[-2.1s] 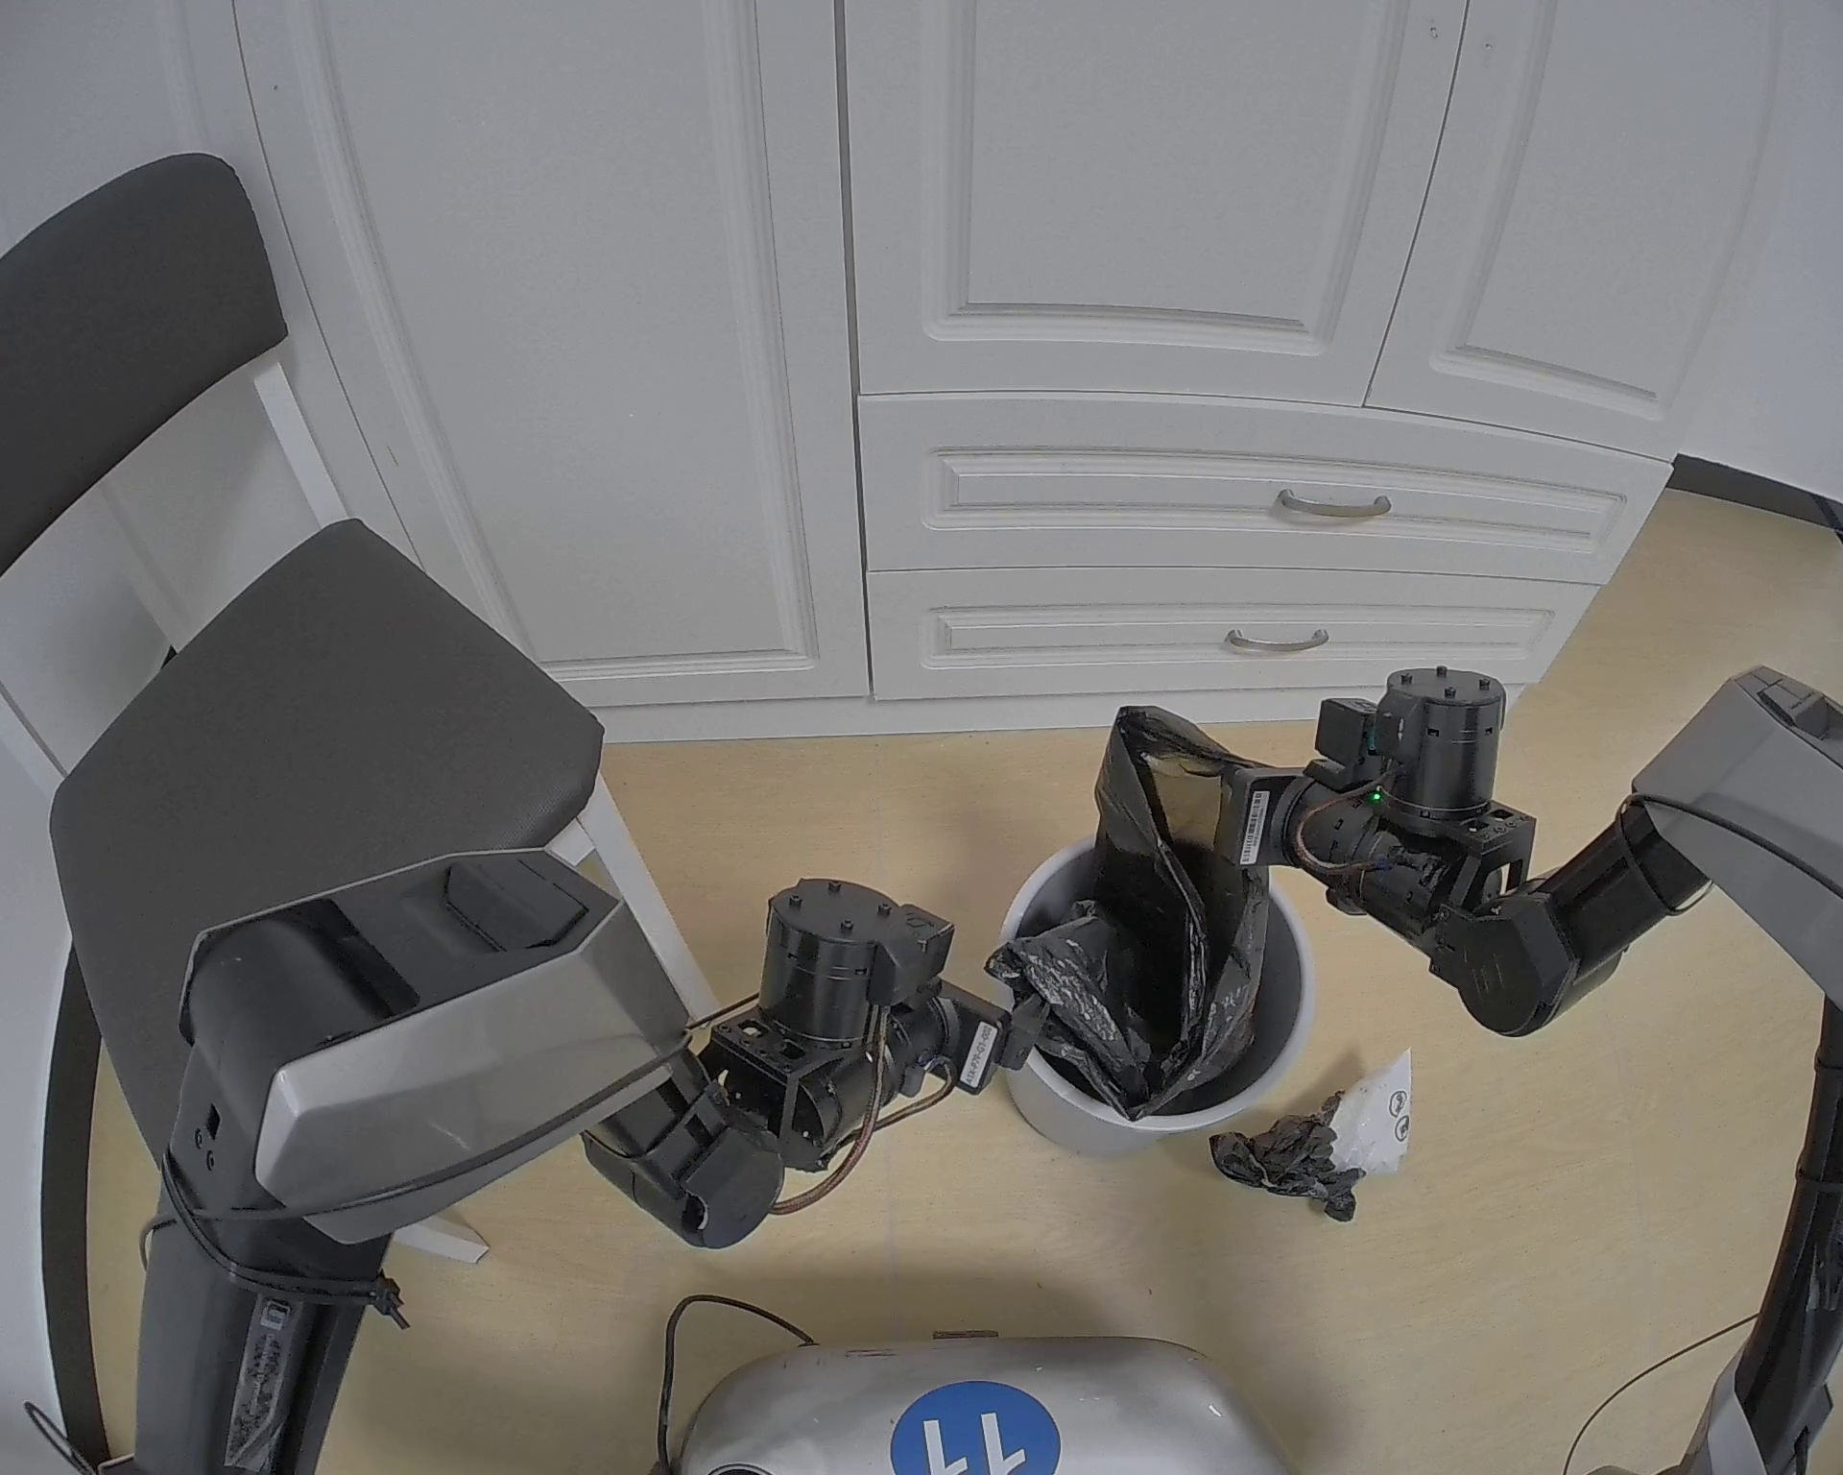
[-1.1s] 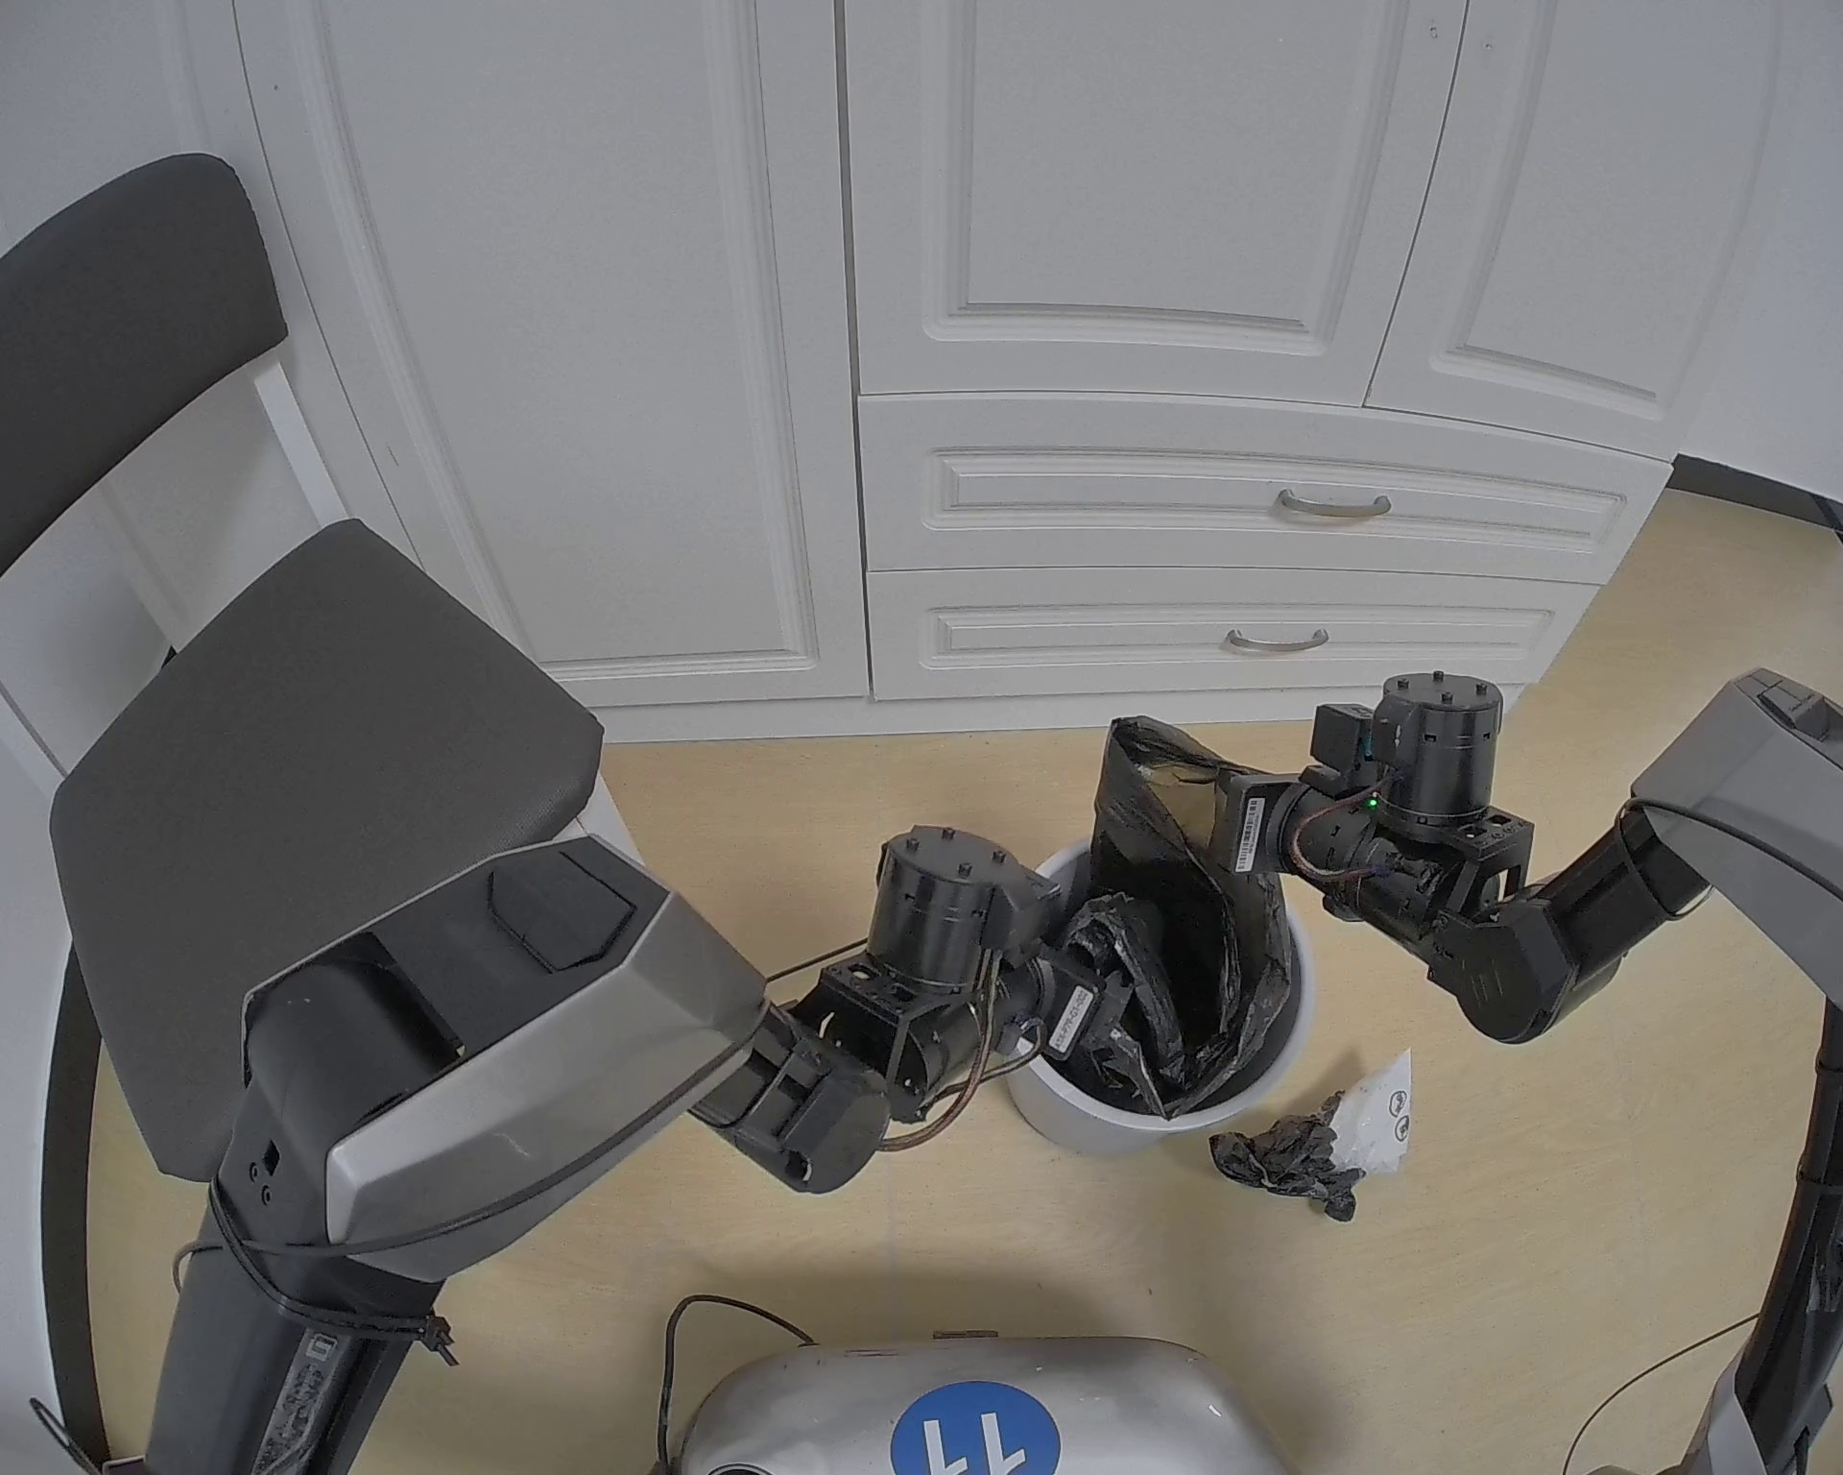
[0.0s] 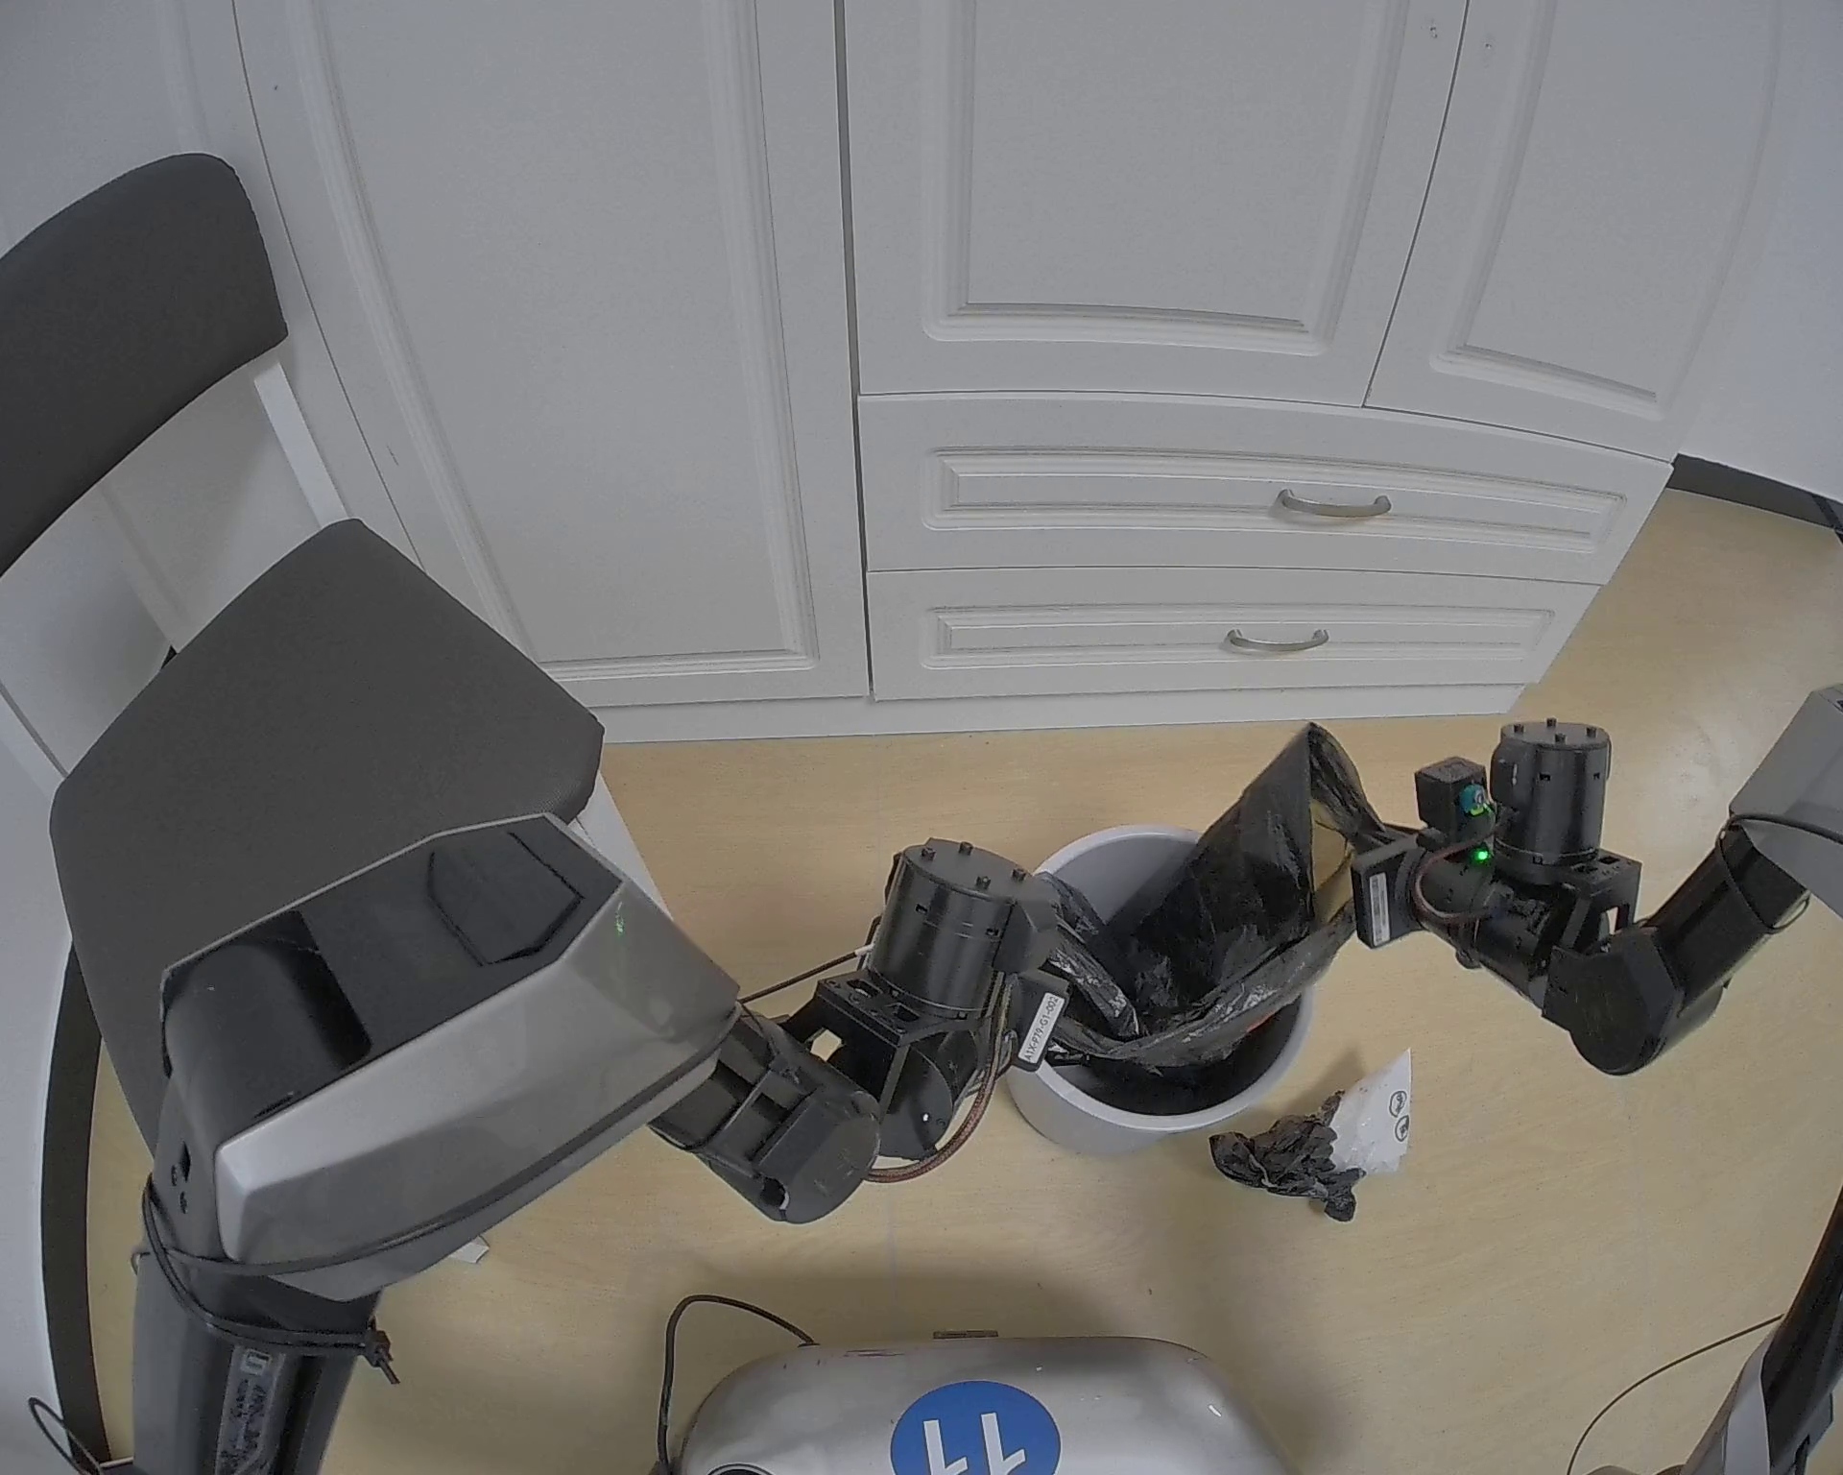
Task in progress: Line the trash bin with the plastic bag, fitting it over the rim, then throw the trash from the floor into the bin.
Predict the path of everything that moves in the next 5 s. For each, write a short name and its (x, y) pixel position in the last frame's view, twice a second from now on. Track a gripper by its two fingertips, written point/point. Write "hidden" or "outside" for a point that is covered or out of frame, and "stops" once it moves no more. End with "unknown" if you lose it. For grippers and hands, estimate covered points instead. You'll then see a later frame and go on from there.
black plastic trash bag: (1209, 933) (1217, 998) (1200, 1025) (1195, 1049) (1189, 1054) (1193, 1060) (1198, 1057) (1198, 1057) (1192, 1057) stops
robot's left gripper: (989, 943)/(998, 946) (992, 964)/(1001, 967) (985, 1030)/(994, 1032) (957, 1103)/(965, 1106) (966, 1086)/(975, 1089) (997, 1052)/(1006, 1054) (987, 1039)/(996, 1042) (979, 1021)/(988, 1024) stops
robot's right gripper: (1366, 836)/(1372, 834) (1415, 999)/(1421, 995) (1364, 978)/(1370, 974) (1373, 1065)/(1379, 1061) (1346, 1076)/(1352, 1071) (1330, 1103)/(1345, 1088) (1318, 1128)/(1425, 1022) (1274, 1161)/(1375, 1035) (1239, 1161)/(1326, 1040) (1238, 1131)/(1328, 1012) (1256, 1072)/(1261, 1066)

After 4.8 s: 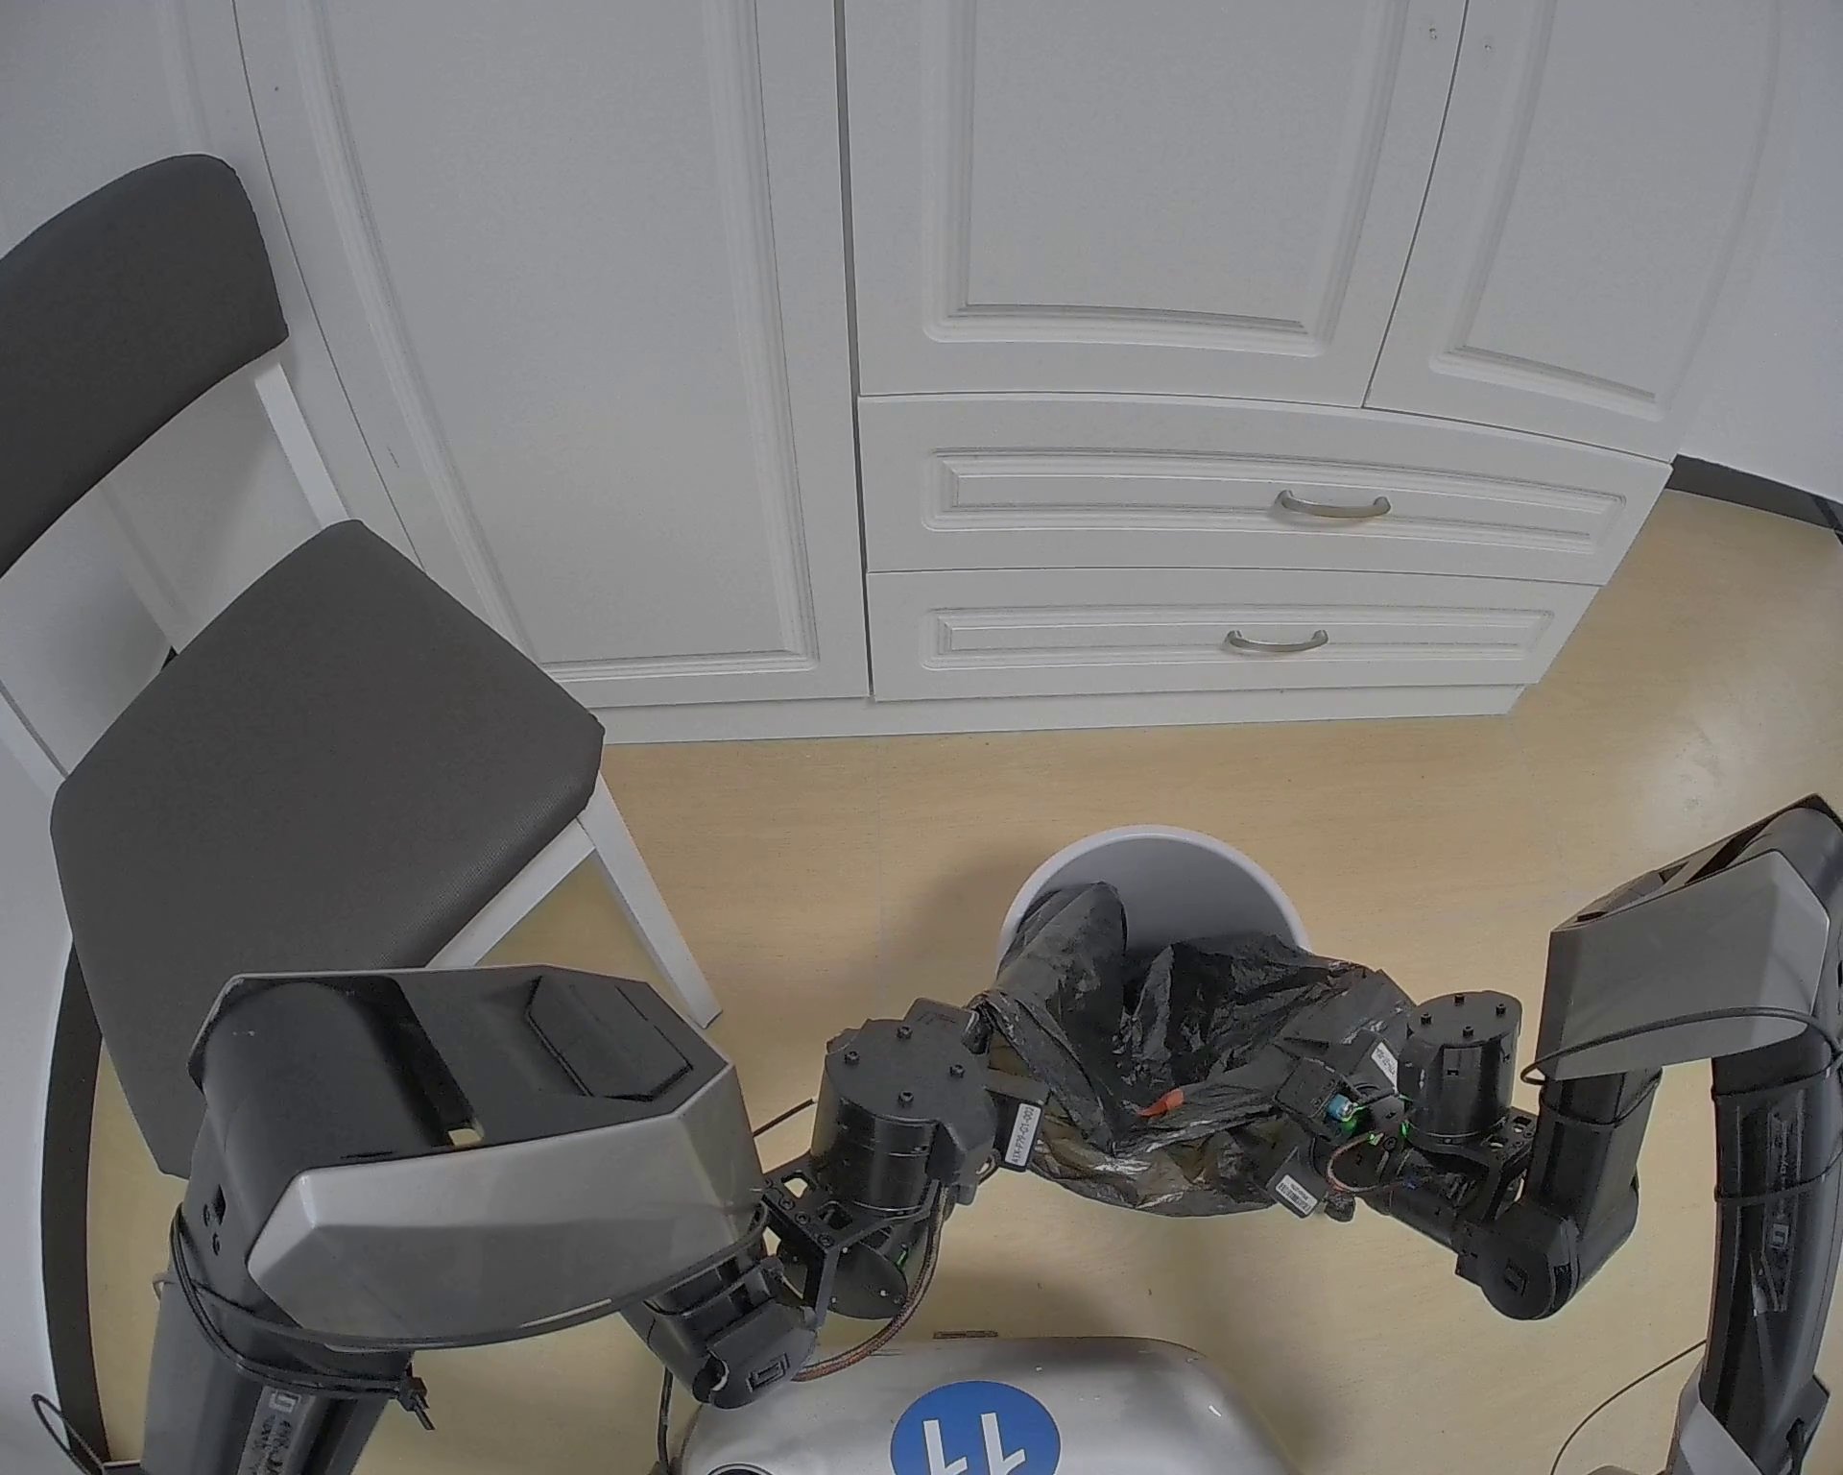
black plastic trash bag: (1187, 1057) (1169, 1052) (1154, 1043) (1148, 1007) (1151, 979) (1173, 942) (1172, 967) (1163, 1003) (1164, 977) (1168, 933) (1160, 942)
robot's left gripper: (974, 1017)/(984, 1019) (969, 1027)/(978, 1029) (964, 1035)/(972, 1038) (897, 996)/(1025, 1029) (864, 972)/(1025, 1033) (845, 911)/(1017, 969) (840, 901)/(1013, 958) (864, 927)/(1035, 988) (932, 999)/(1094, 1066) (946, 1031)/(1102, 1099) (941, 1026)/(1097, 1092)
robot's right gripper: (1228, 1116)/(1279, 1048) (1276, 1021)/(1281, 1016) (1278, 924)/(1284, 919) (1241, 847)/(1247, 844) (1228, 805)/(1234, 803) (1204, 758)/(1210, 757) (1199, 779)/(1205, 778) (1195, 902)/(1202, 899) (1196, 784)/(1203, 783) (1177, 743)/(1184, 744) (1116, 750)/(1239, 760)

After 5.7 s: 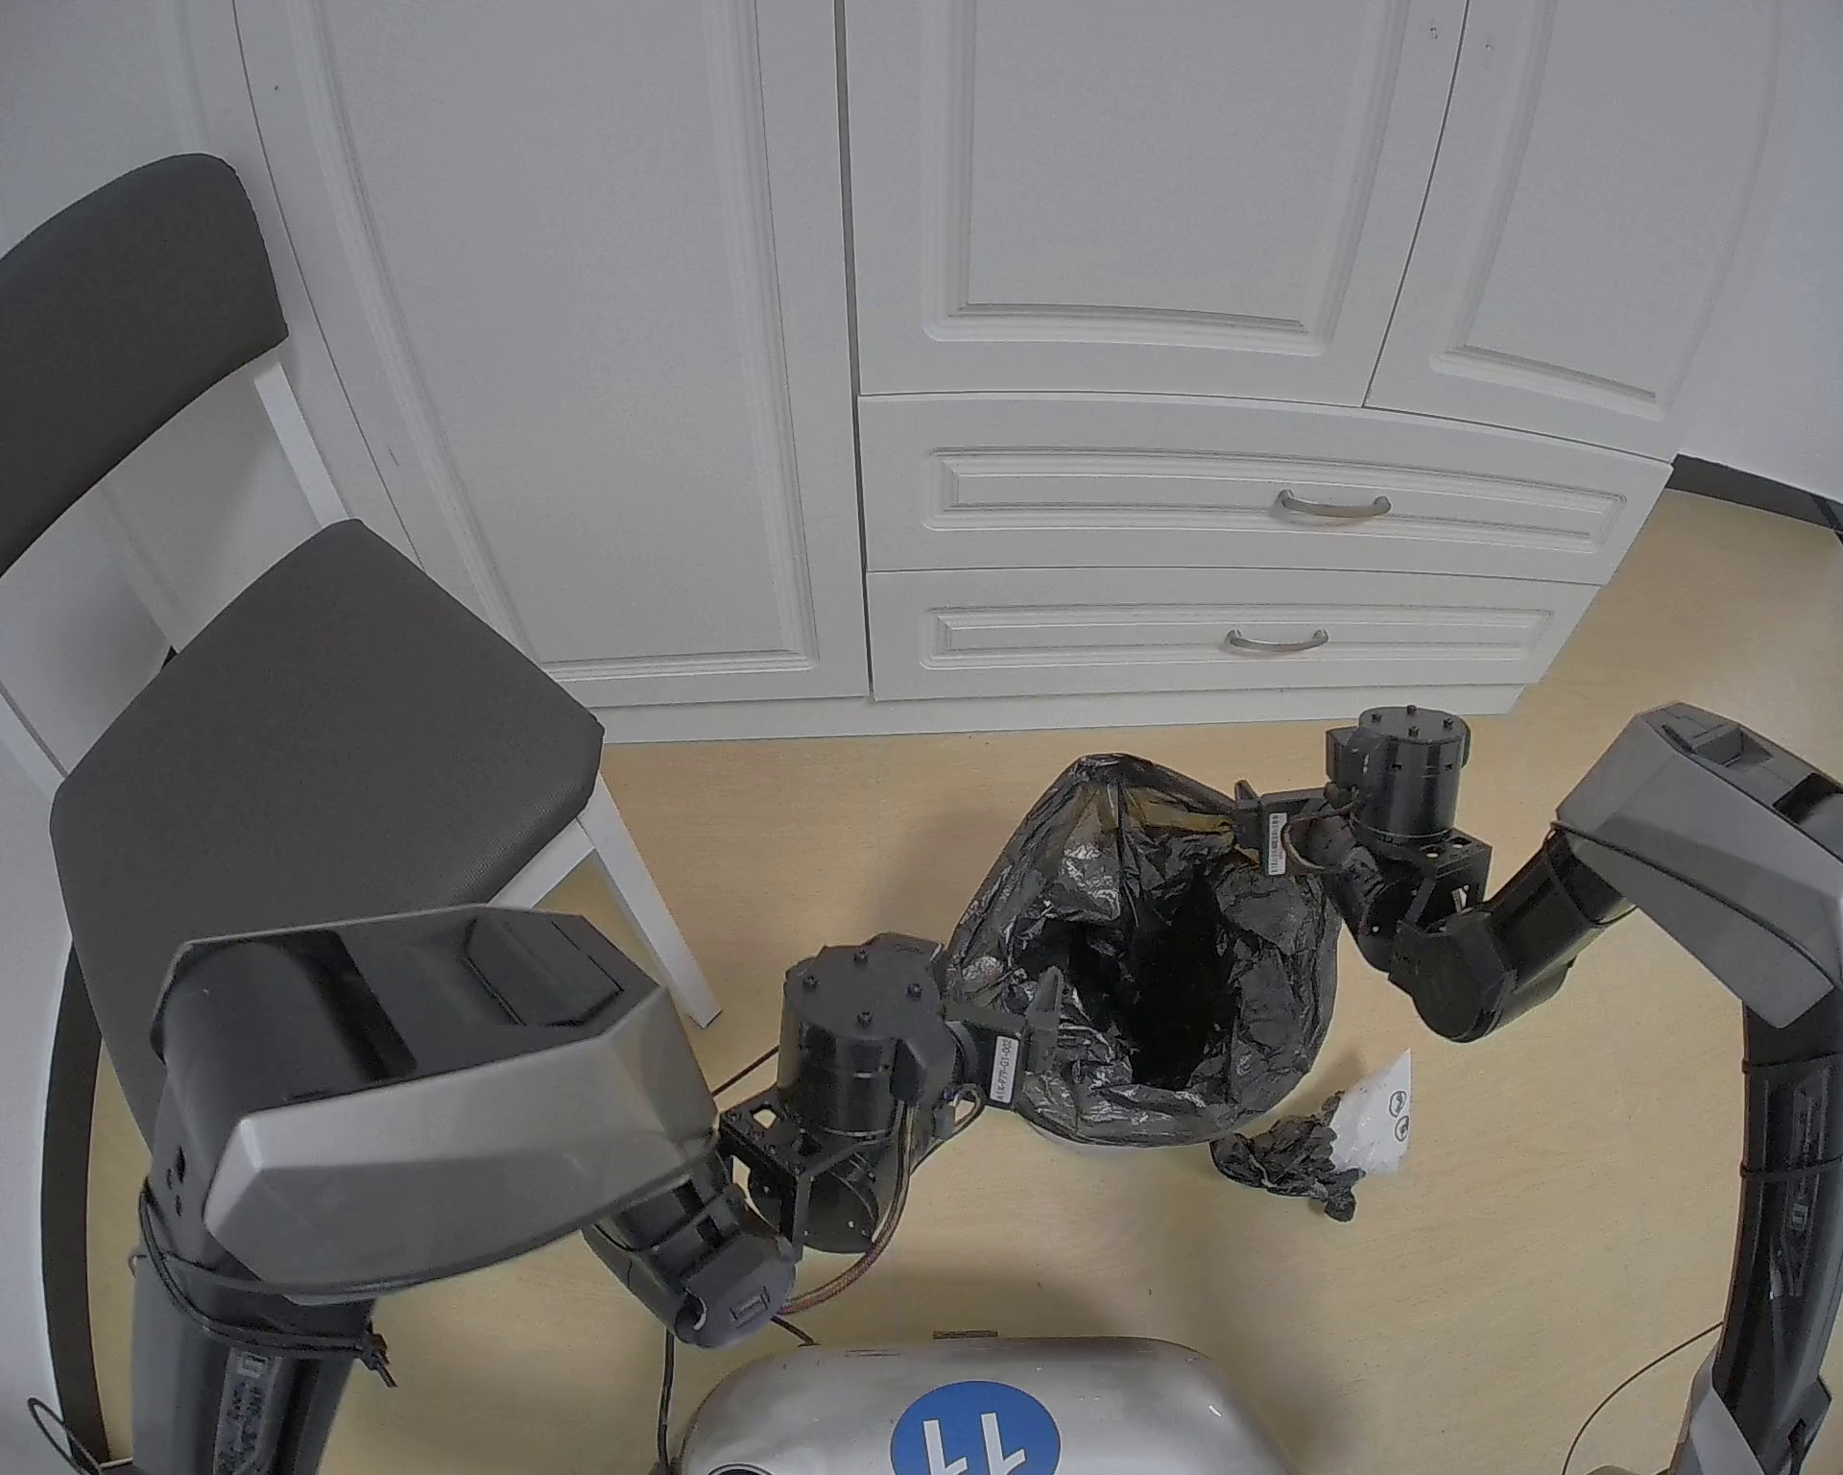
robot's left gripper: (892, 945)/(1048, 979) (899, 905)/(1052, 926) (930, 903)/(1077, 913) (900, 900)/(1042, 904) (862, 894)/(1000, 893) (837, 884)/(970, 880) (837, 886)/(971, 882) (853, 894)/(989, 892) (883, 898)/(1022, 900) (840, 909)/(972, 912) (830, 903)/(958, 902)
robot's right gripper: (1247, 786)/(1371, 772) (1240, 823)/(1357, 824) (1226, 833)/(1337, 844) (1244, 798)/(1355, 815) (1219, 765)/(1327, 794) (1215, 787)/(1334, 800) (1236, 841)/(1352, 845) (1255, 787)/(1364, 808) (1240, 791)/(1348, 815) (1237, 793)/(1345, 817) (1252, 790)/(1359, 815)

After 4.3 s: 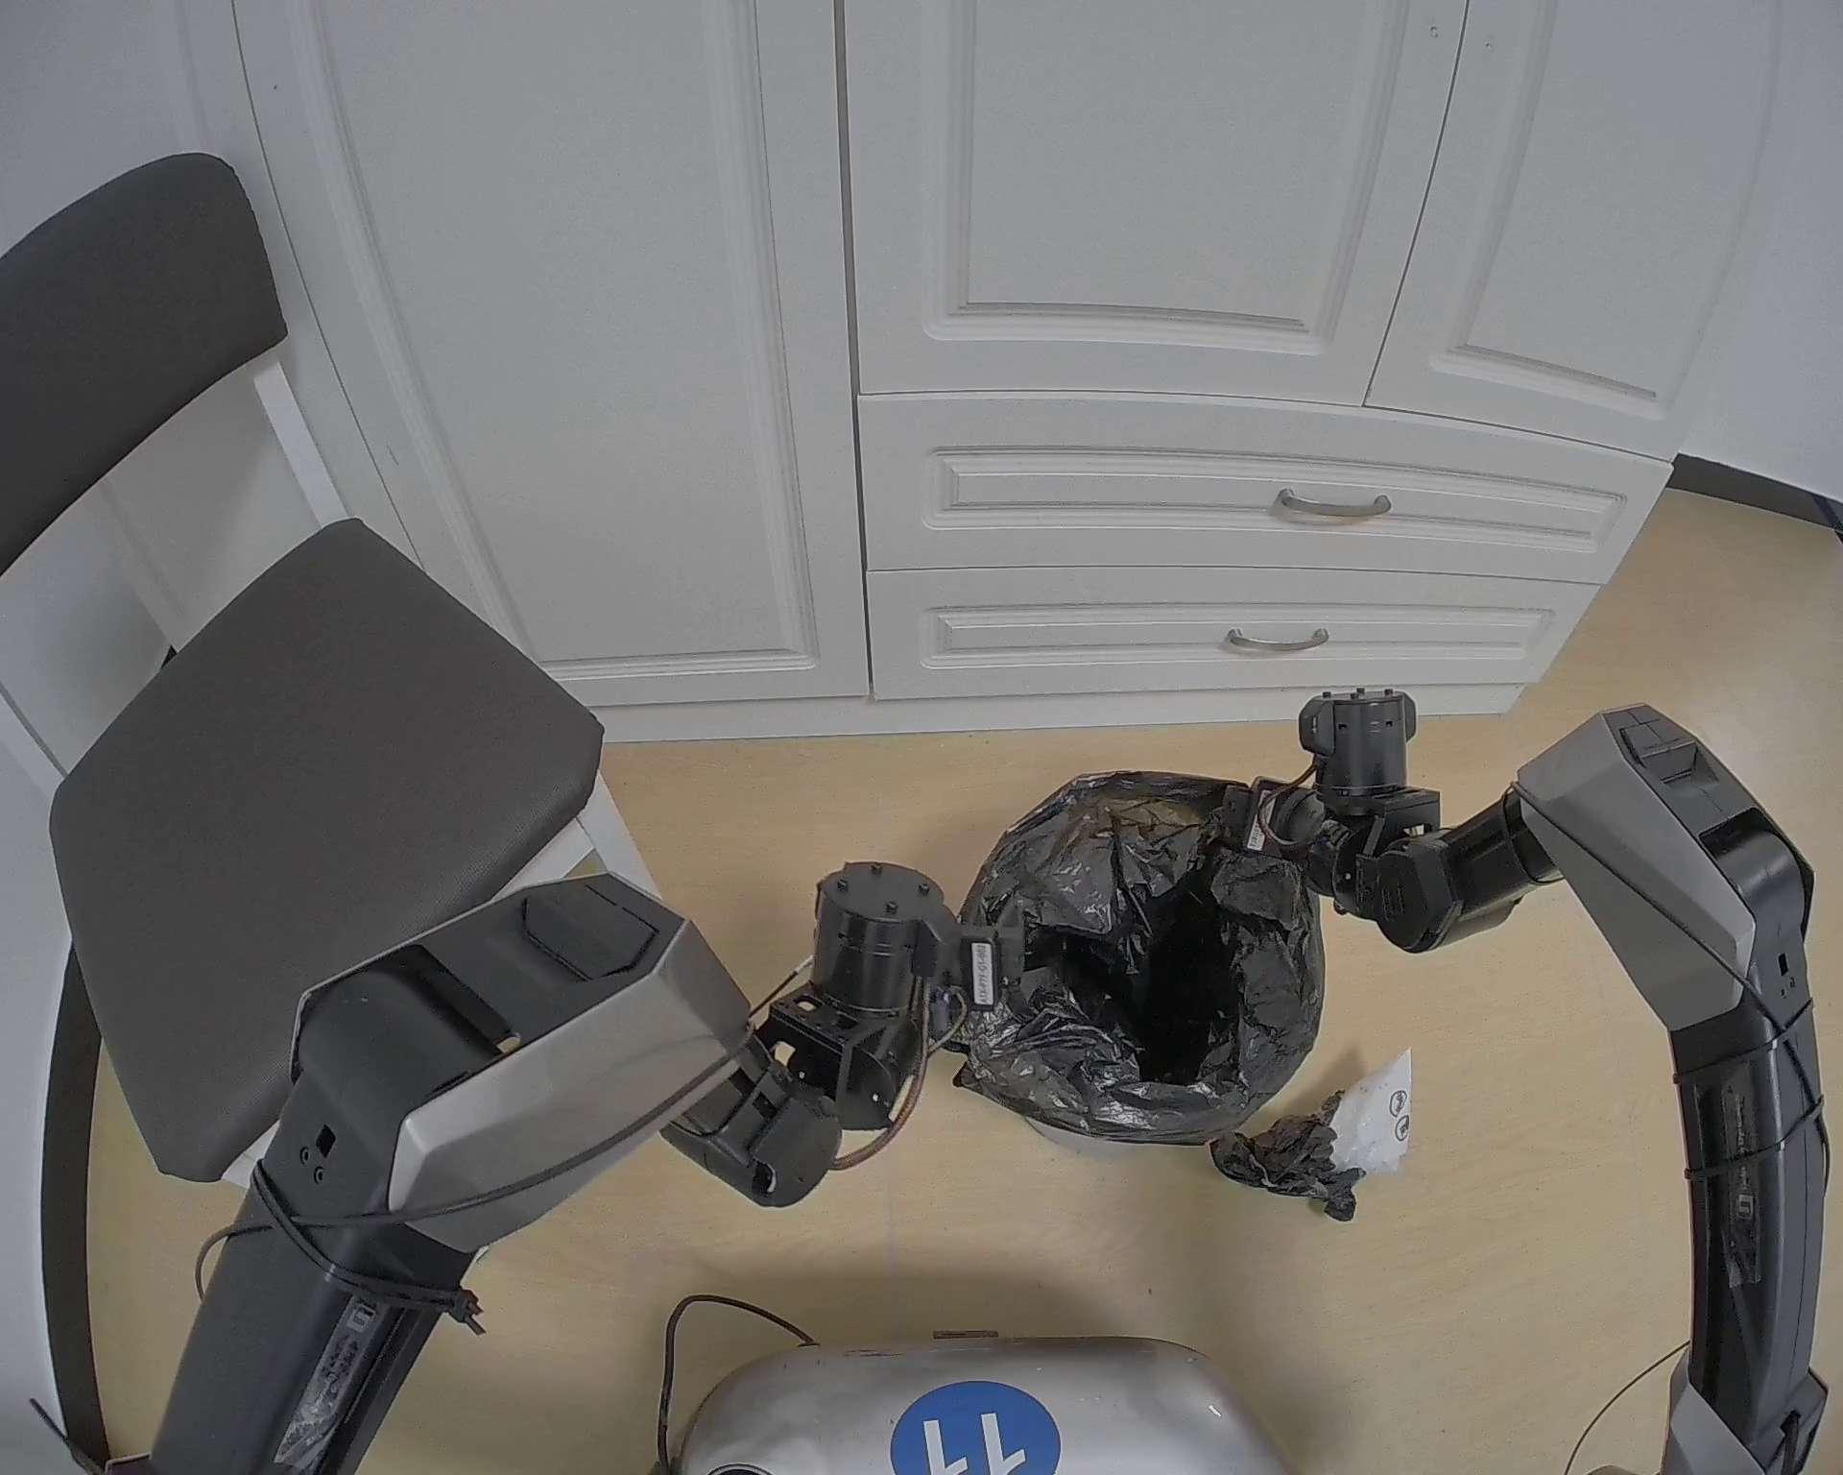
robot's left gripper: (873, 905)/(1009, 910) (827, 910)/(956, 911) (831, 898)/(959, 896) (828, 909)/(956, 909) (819, 885)/(951, 882) (824, 873)/(959, 872) (830, 869)/(966, 868) (834, 866)/(971, 864) stops
robot's right gripper: (1235, 794)/(1344, 817) (1242, 792)/(1350, 816) (1258, 812)/(1361, 839) (1255, 835)/(1351, 871) (1273, 788)/(1369, 833) (1307, 830)/(1410, 852) (1319, 956)/(1412, 962) (1274, 938)/(1361, 975) (1248, 828)/(1315, 905) (1294, 764)/(1360, 844) (1239, 896)/(1335, 922)

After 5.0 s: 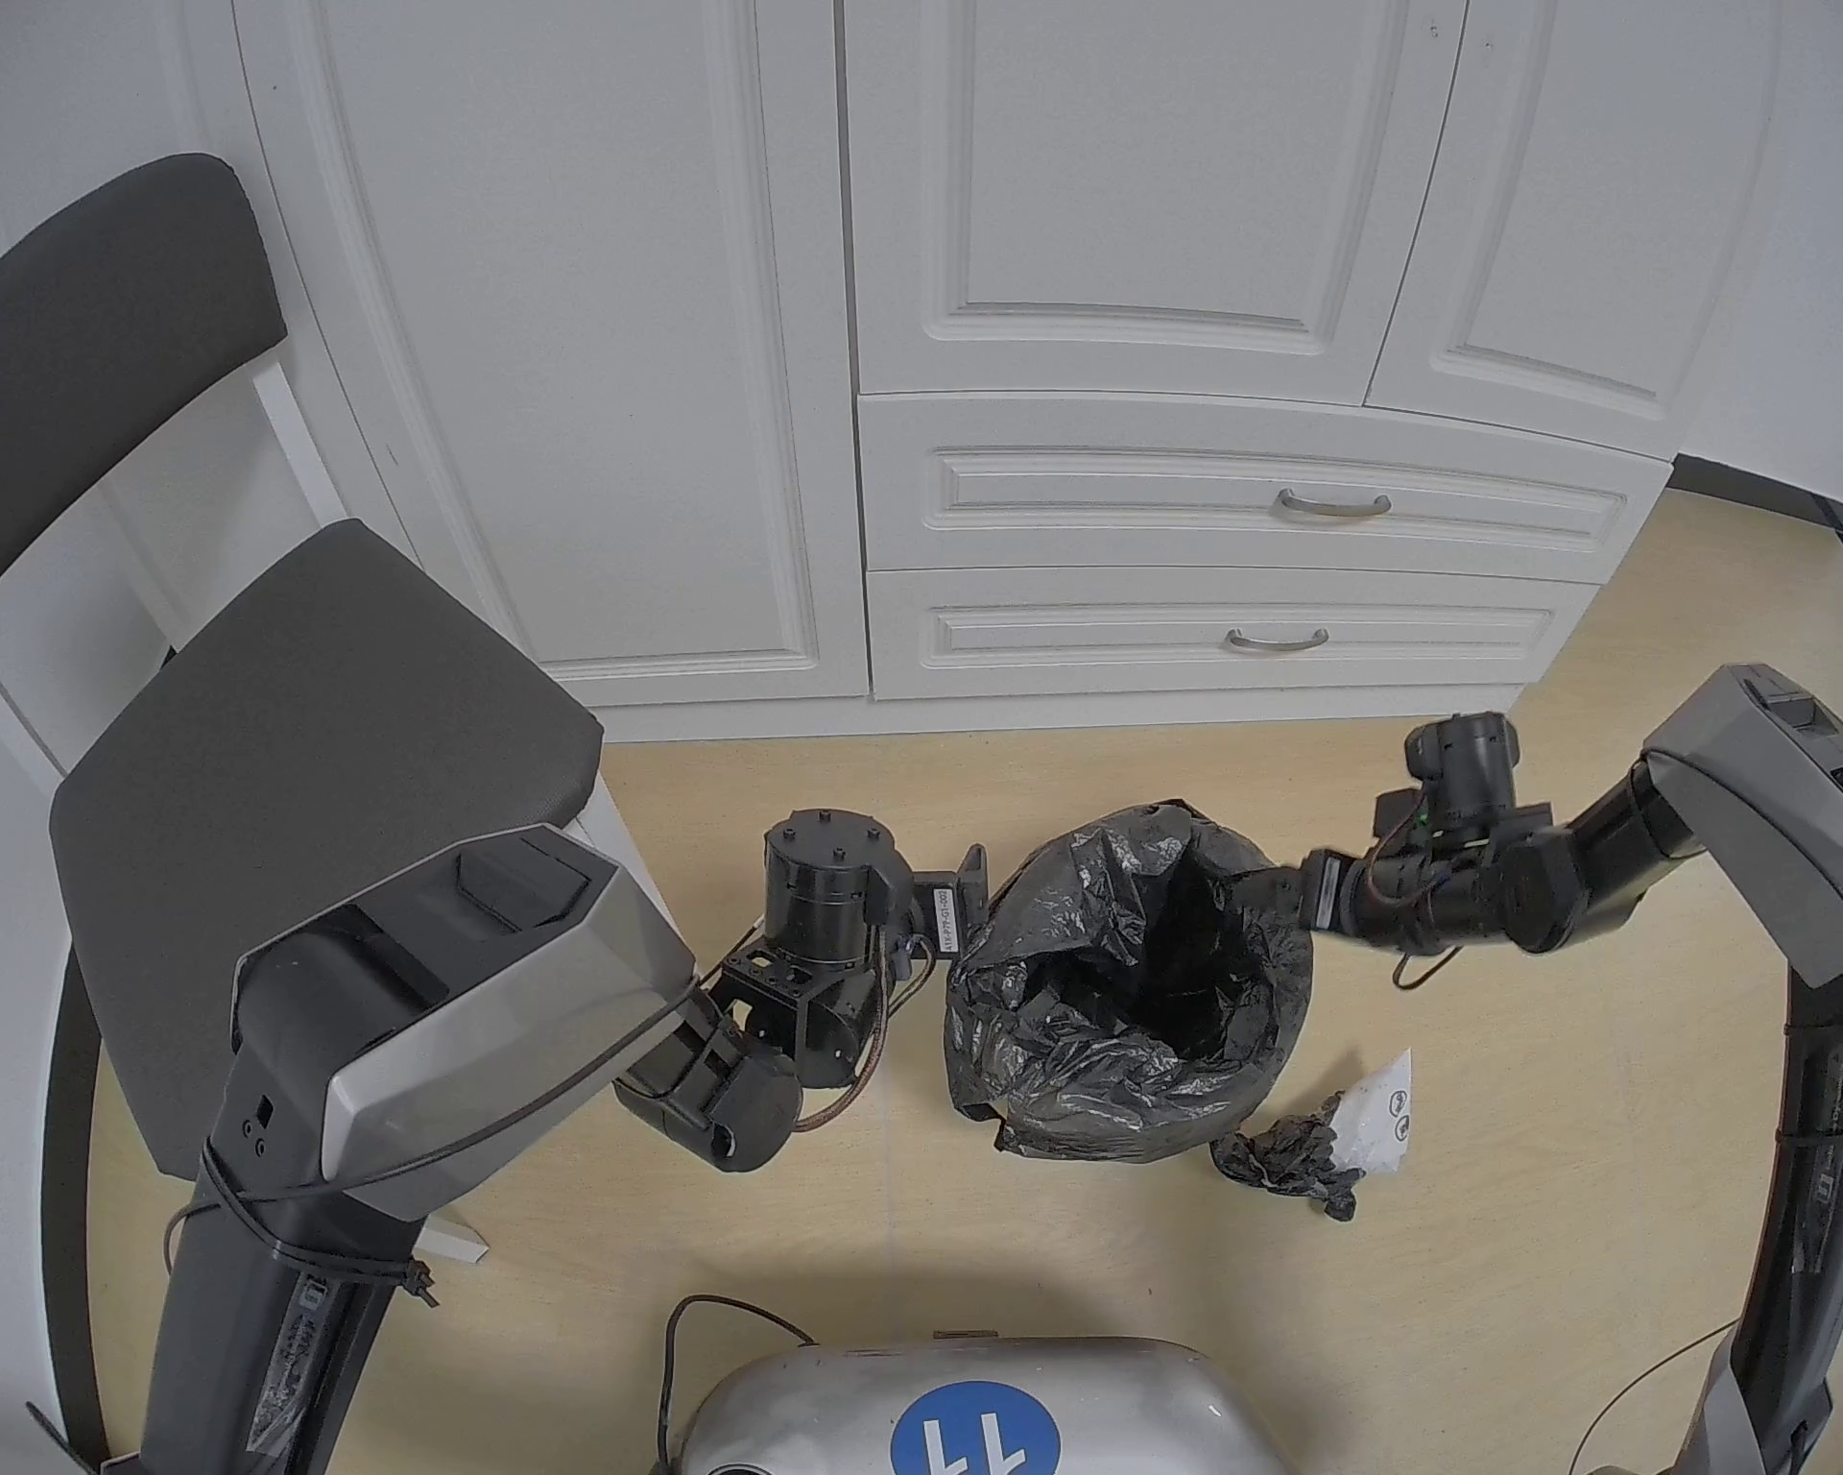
black plastic trash bag: (1129, 982) (1129, 982) (1146, 977) (1161, 985) (1152, 994) (1149, 997) (1163, 986) (1170, 986) (1166, 1000) stops
robot's right gripper: (1239, 896)/(1335, 922) (1202, 974)/(1310, 968) (1284, 919)/(1385, 926) (1276, 854)/(1366, 894) (1238, 888)/(1336, 916) (1254, 1025)/(1357, 1004) (1271, 956)/(1372, 960) (1244, 859)/(1337, 899) (1223, 868)/(1321, 901) (1245, 960)/(1358, 945) (1273, 1033)/(1384, 1009)

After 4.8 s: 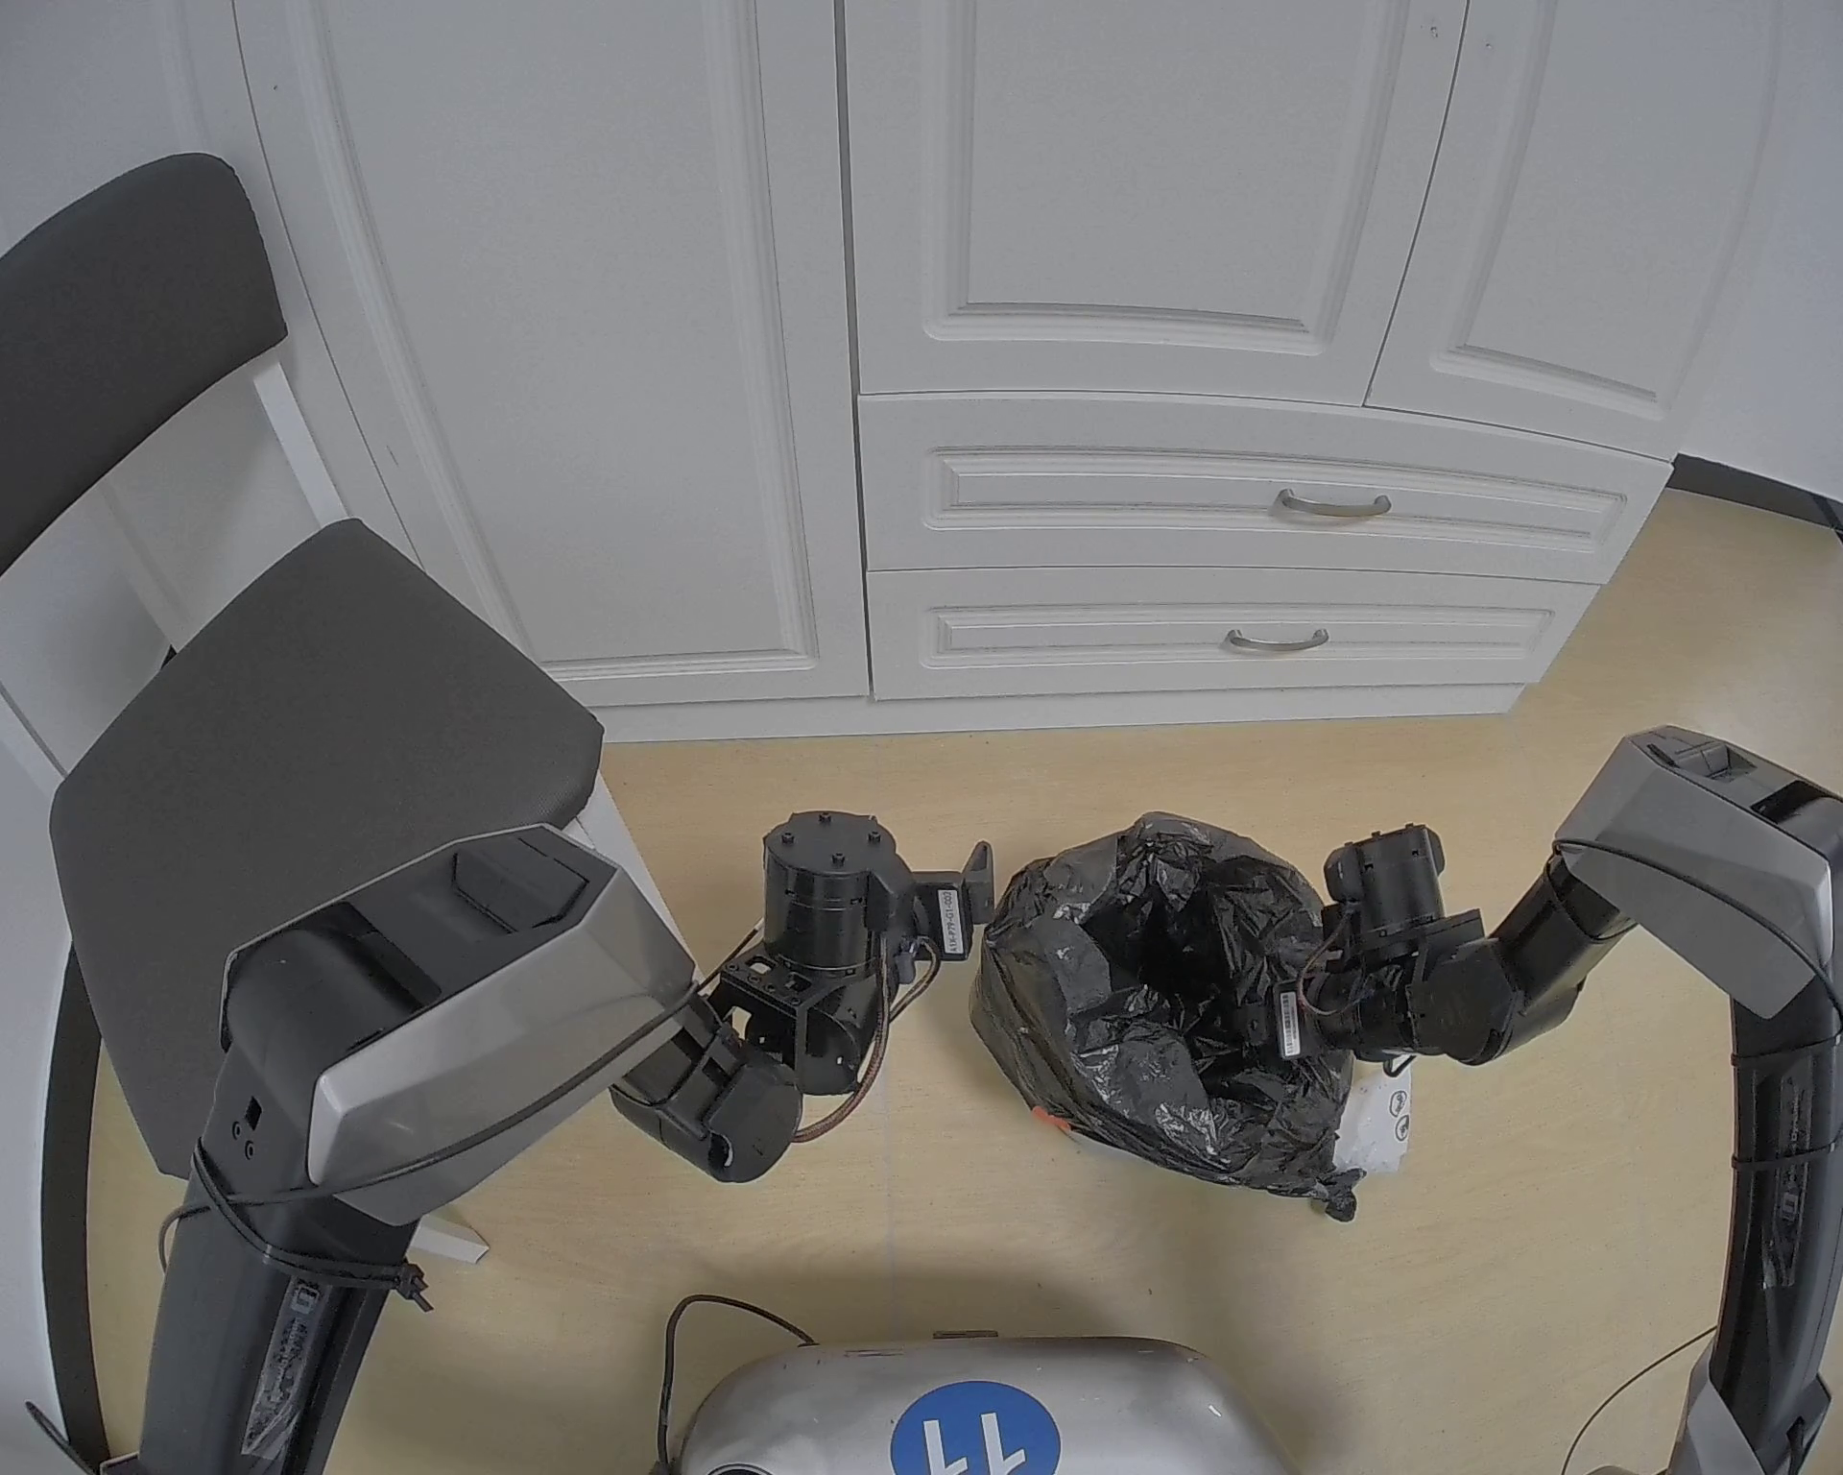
black plastic trash bag: (1166, 1005) (1168, 1007) (1166, 1008) (1155, 1003) (1103, 954) stops
light gray trash bin: (1163, 1000) (1165, 1001) (1163, 1003) (1152, 997) (1106, 959) stops
robot's left gripper: (840, 854)/(980, 852) (840, 848)/(980, 846) (840, 847)/(980, 845) (841, 842)/(982, 843) (840, 842)/(981, 843) (891, 879)/(1032, 893) (927, 887)/(1057, 935) (931, 907)/(1054, 960) (891, 917)/(1014, 968) (882, 900)/(1010, 950) (902, 900)/(1033, 951)
robot's right gripper: (1245, 1017)/(1358, 993) (1294, 1044)/(1400, 1021) (1275, 1014)/(1379, 1005) (1195, 987)/(1297, 1004) (1153, 904)/(1245, 951) (1167, 933)/(1263, 970) (1167, 955)/(1266, 985) (1196, 965)/(1303, 971) (1235, 937)/(1345, 938) (1223, 864)/(1337, 865) (1183, 906)/(1302, 886)

